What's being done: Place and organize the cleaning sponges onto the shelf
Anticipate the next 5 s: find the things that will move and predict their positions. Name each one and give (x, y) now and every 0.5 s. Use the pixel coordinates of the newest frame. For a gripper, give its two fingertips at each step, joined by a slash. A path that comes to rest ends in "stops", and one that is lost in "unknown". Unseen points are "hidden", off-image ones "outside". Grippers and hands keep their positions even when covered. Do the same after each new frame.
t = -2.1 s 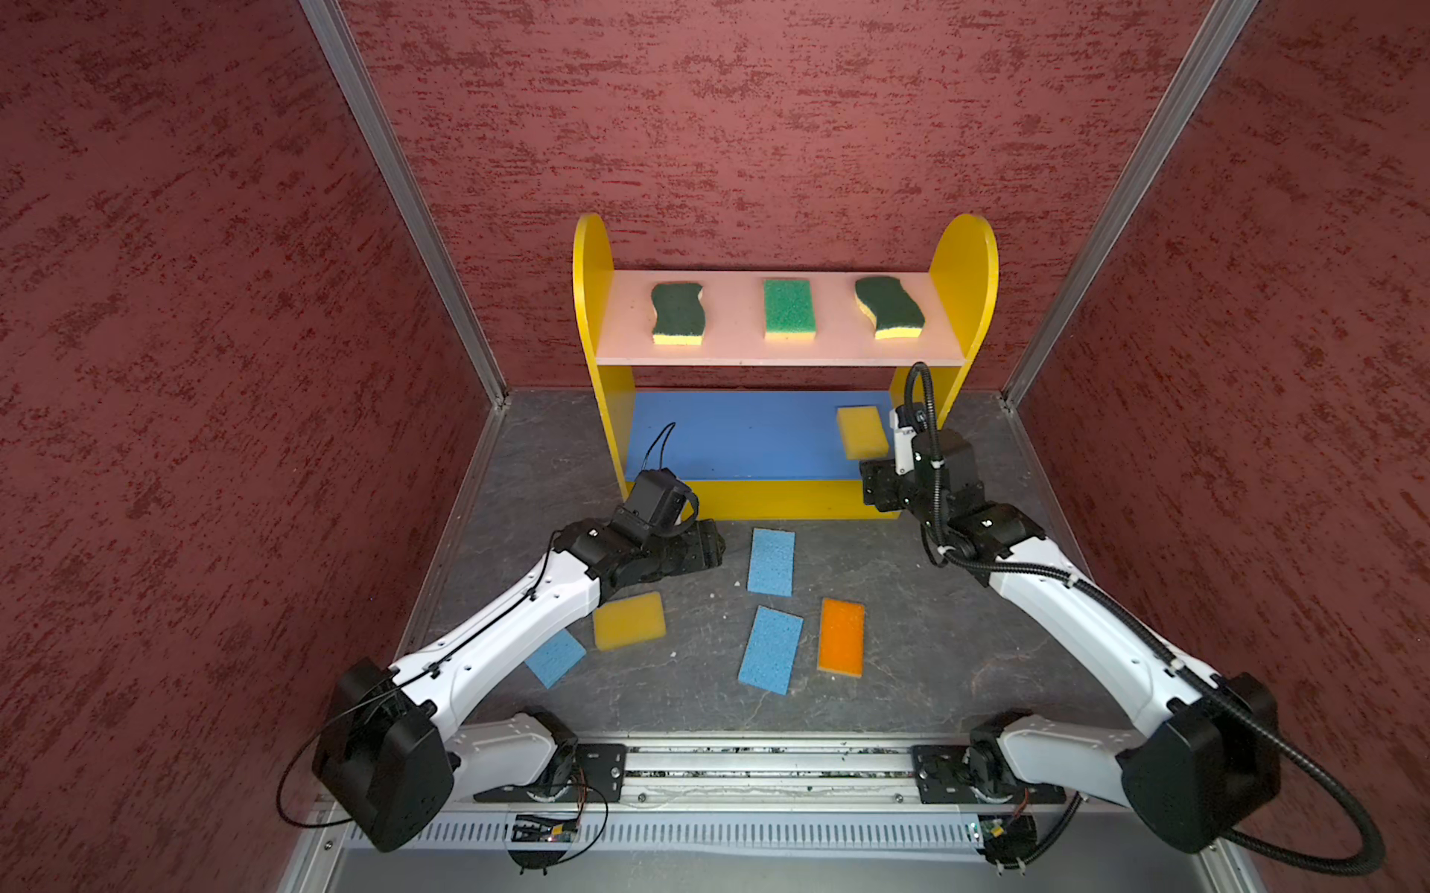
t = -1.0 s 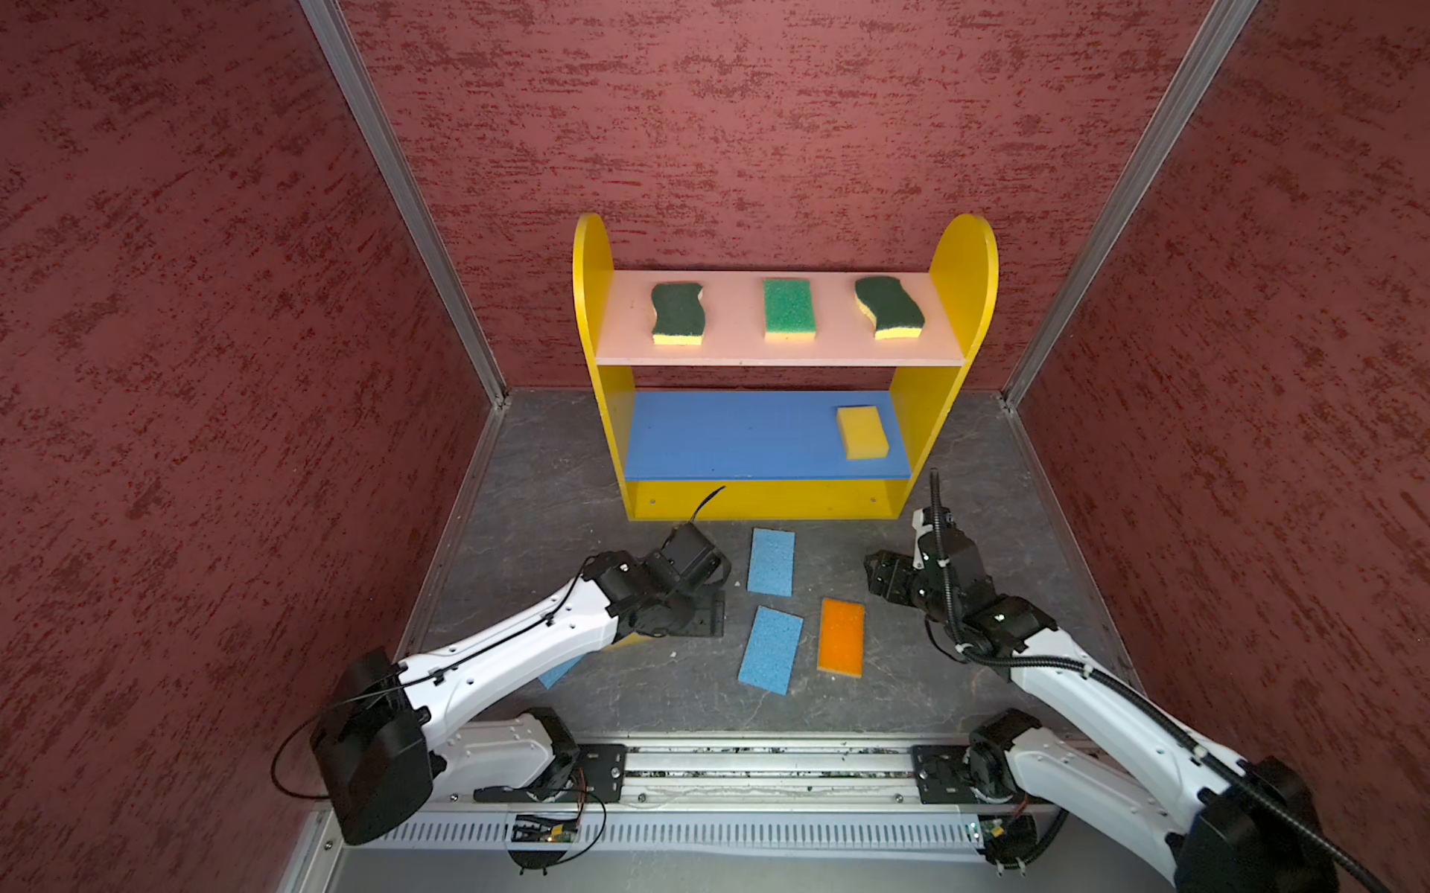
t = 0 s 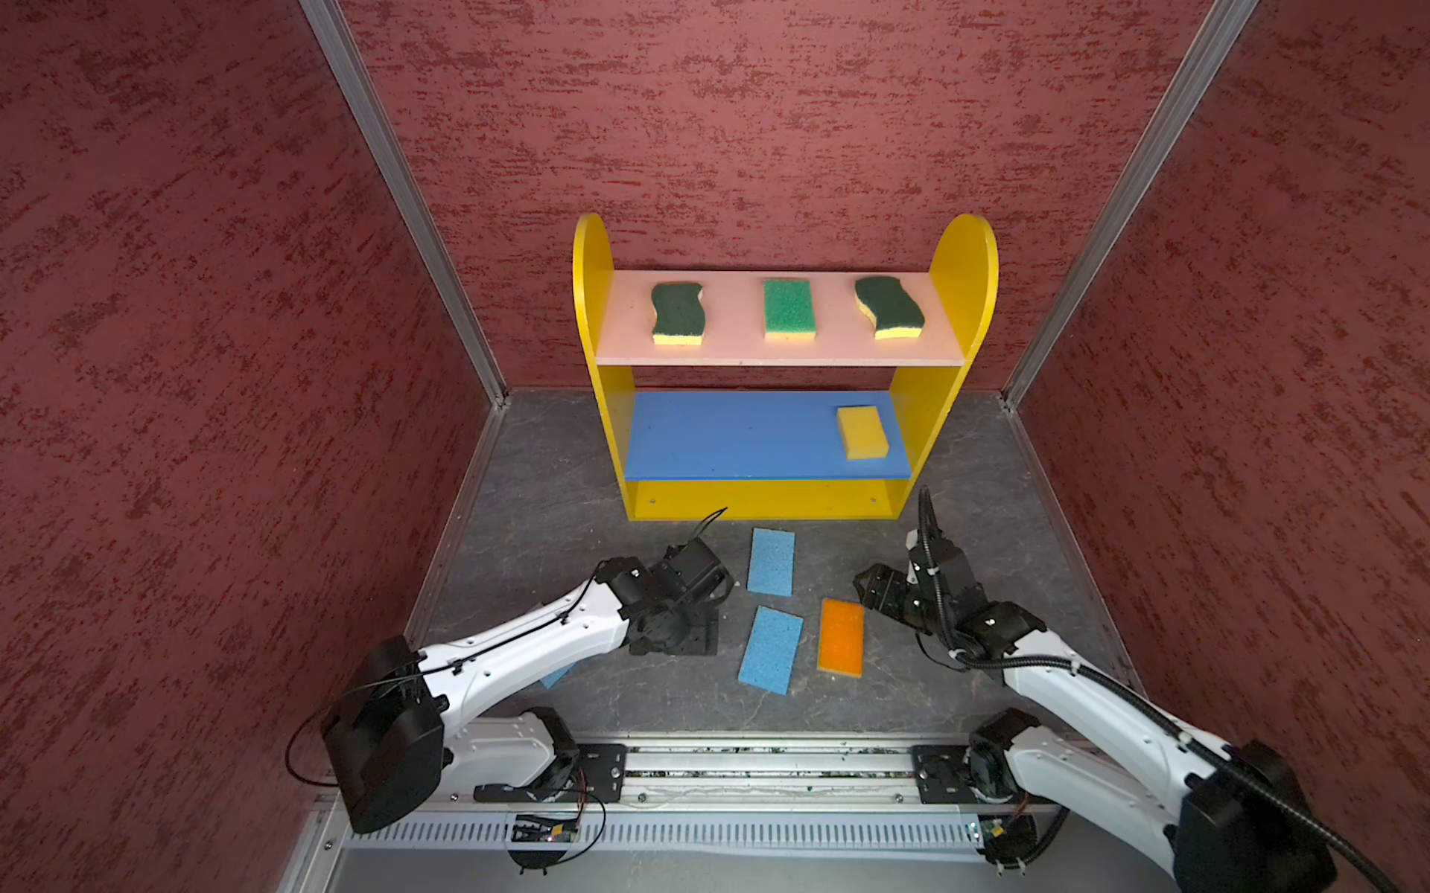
orange sponge: (840, 636) (840, 636) (840, 636) hidden hidden hidden (811, 545) (797, 488) (784, 431) stops
robot's left gripper: (662, 639)/(710, 640) (666, 643)/(714, 643) (665, 648)/(713, 646) (664, 649)/(712, 646) (661, 651)/(708, 646) (657, 642)/(704, 634) (656, 613)/(701, 602) (651, 594)/(695, 581) (642, 588)/(686, 574) stops
robot's right gripper: (854, 581)/(889, 597) (836, 635)/(880, 648) (822, 654)/(870, 665) (815, 653)/(864, 662) (821, 657)/(861, 662) (824, 643)/(859, 645) (790, 570)/(827, 566) (773, 506)/(808, 501) (770, 459)/(805, 457) stops

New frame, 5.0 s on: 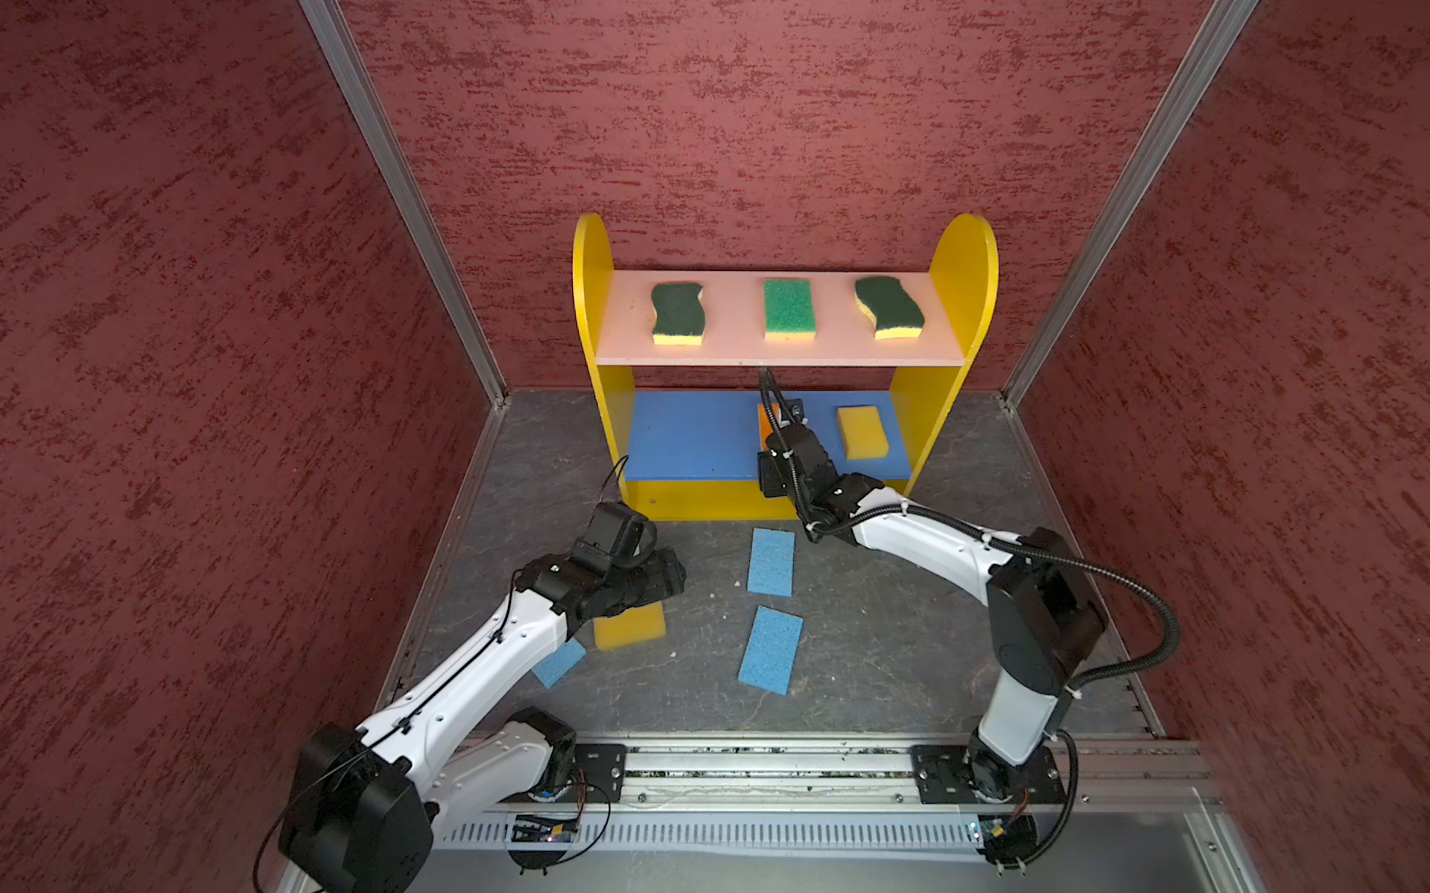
robot's left gripper: (641, 588)/(684, 573) (641, 590)/(685, 575) (642, 590)/(685, 576) (644, 588)/(687, 574) (645, 587)/(687, 573) (643, 586)/(686, 572) (640, 589)/(683, 575) (630, 593)/(675, 579) (597, 619)/(644, 594) (576, 635)/(618, 602) (591, 634)/(629, 602)
robot's right gripper: (768, 455)/(801, 451) (767, 449)/(800, 446) (765, 446)/(799, 443) (765, 444)/(801, 442) (764, 446)/(804, 445) (760, 447)/(800, 445) (761, 447)/(806, 444) (762, 450)/(813, 446) (782, 505)/(831, 500) (805, 528)/(854, 527) (815, 533)/(865, 535)

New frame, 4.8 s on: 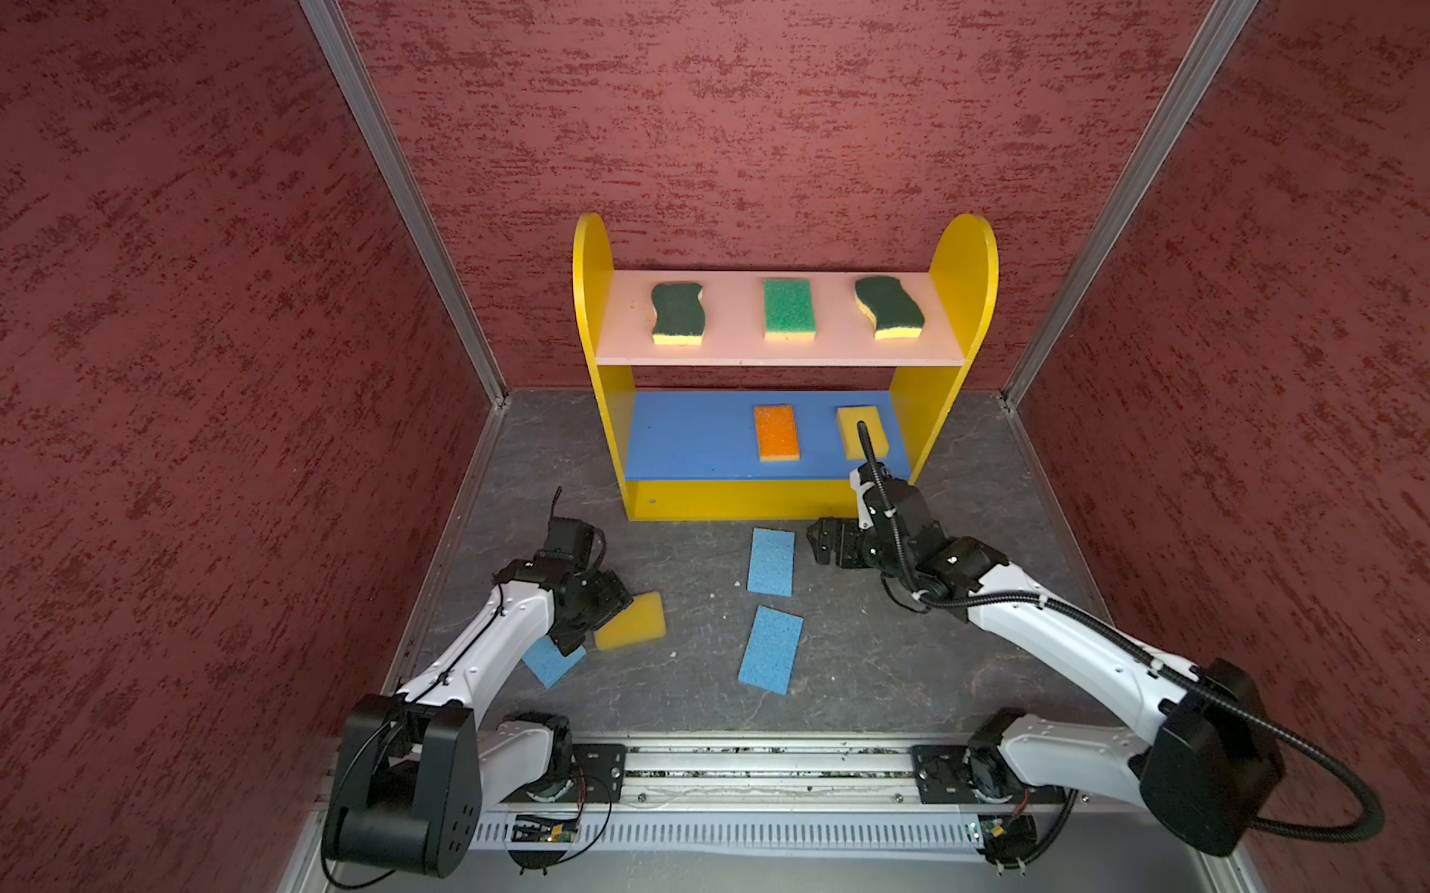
yellow sponge: (628, 621) (639, 617) (653, 609) (660, 602) (661, 601) (666, 600) stops
robot's left gripper: (586, 634)/(625, 603) (606, 633)/(644, 602) (637, 639)/(677, 613) (644, 619)/(690, 602) (613, 602)/(661, 586) (632, 593)/(677, 580) (654, 603)/(700, 593) (647, 607)/(701, 601) (650, 607)/(705, 608) (648, 613)/(703, 617) (649, 617)/(702, 620)
robot's right gripper: (810, 531)/(859, 531) (818, 541)/(869, 543) (822, 546)/(874, 552) (829, 551)/(881, 559) stops

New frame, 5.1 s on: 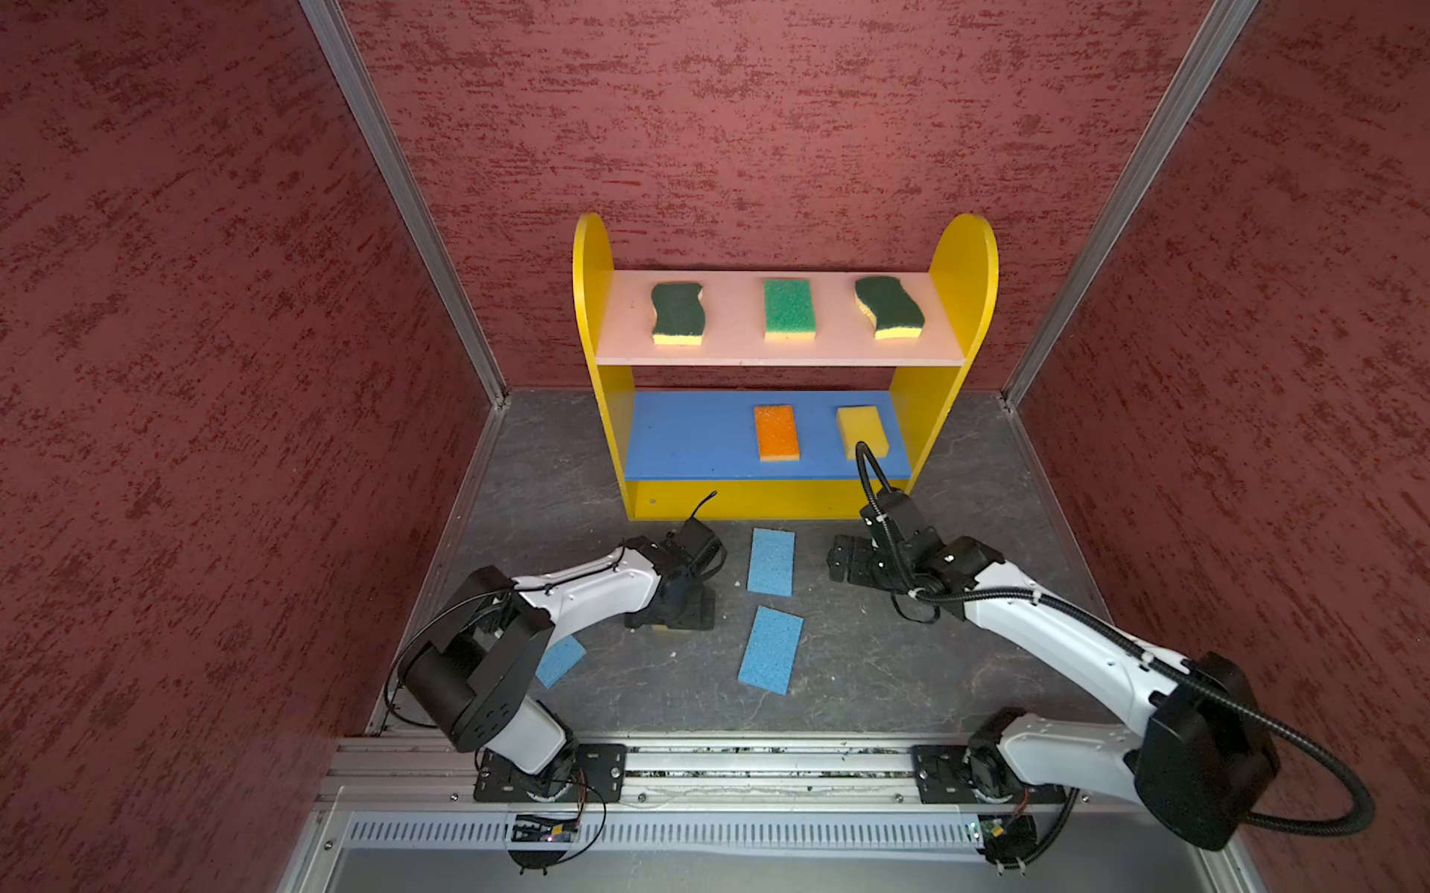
yellow sponge: (675, 601) (675, 601) hidden hidden hidden hidden hidden (683, 439) stops
robot's left gripper: (650, 616)/(702, 619) (656, 616)/(694, 616) (655, 614)/(692, 614) (651, 587)/(689, 586) (648, 561)/(687, 560) (663, 517)/(701, 518) (669, 483)/(706, 484) (661, 463)/(696, 462) stops
robot's right gripper: (830, 557)/(883, 567) (831, 557)/(883, 567) (831, 557)/(883, 567) (838, 564)/(891, 576) (860, 594)/(910, 616) (853, 591)/(901, 614) stops

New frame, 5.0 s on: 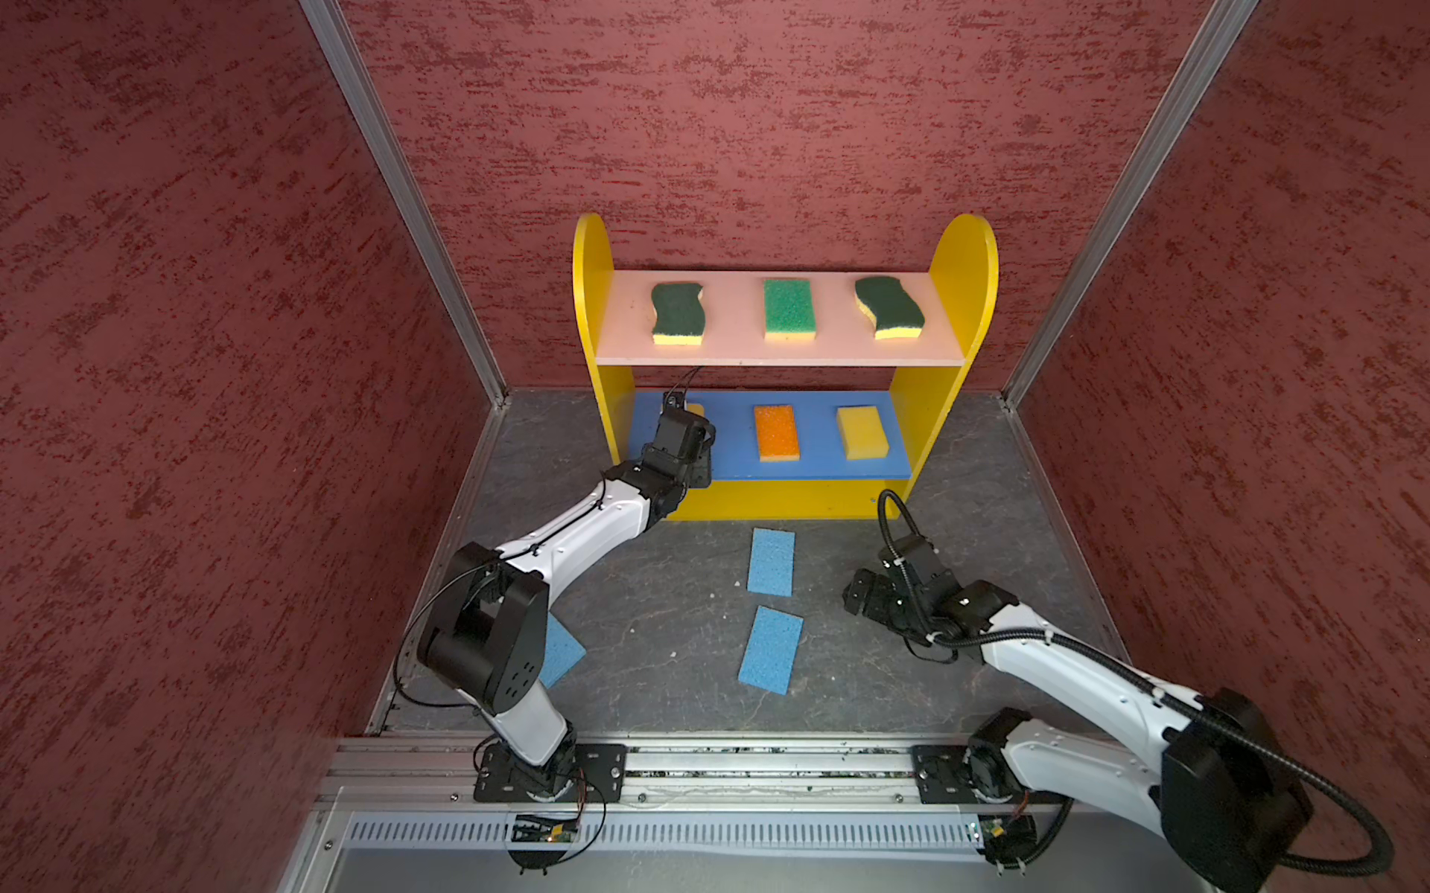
robot's left gripper: (665, 452)/(699, 452) (664, 447)/(698, 447) (660, 447)/(700, 446) (659, 451)/(700, 450) (661, 447)/(700, 445) (657, 447)/(701, 444) (658, 452)/(707, 453) (639, 461)/(692, 459) (615, 530)/(668, 524) (580, 586)/(631, 566) (566, 615)/(614, 586)
robot's right gripper: (846, 593)/(894, 615) (845, 593)/(894, 615) (845, 594)/(893, 616) (845, 594)/(893, 616) (845, 593)/(893, 615) (846, 592)/(894, 615) (846, 591)/(894, 614) (847, 588)/(895, 610) (841, 595)/(887, 620) (832, 599)/(876, 624) (826, 610)/(871, 635)

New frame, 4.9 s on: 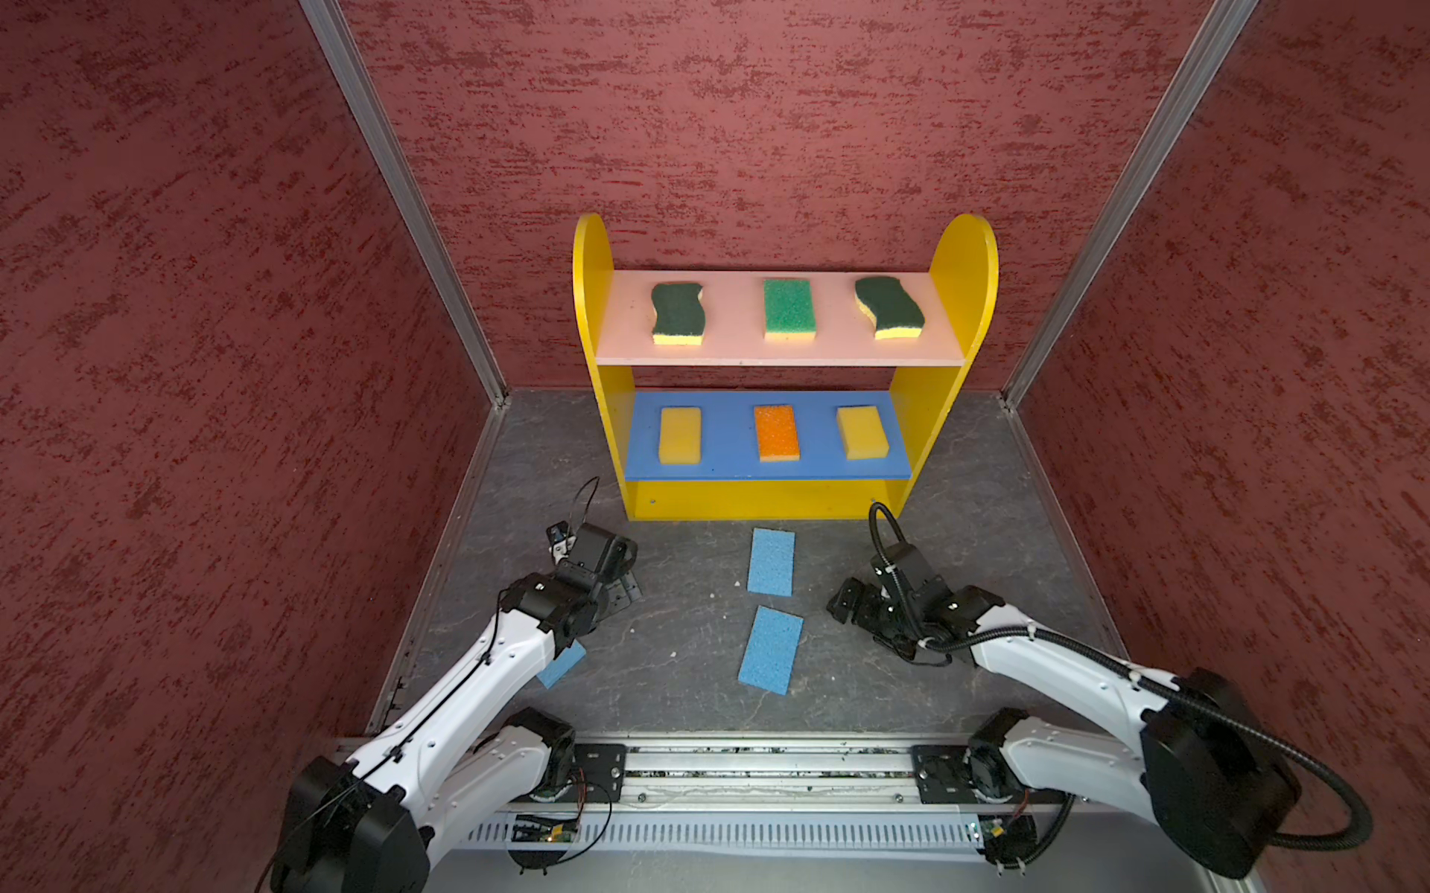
blue sponge: (547, 650) (547, 650) (547, 650) (549, 648) (566, 633) (601, 614) (644, 612) (666, 618) hidden hidden hidden
robot's left gripper: (573, 606)/(623, 581) (536, 648)/(578, 601) (537, 670)/(573, 618) (536, 673)/(573, 626) (556, 653)/(591, 616) (594, 634)/(632, 607) (628, 636)/(670, 621) (640, 642)/(690, 636) stops

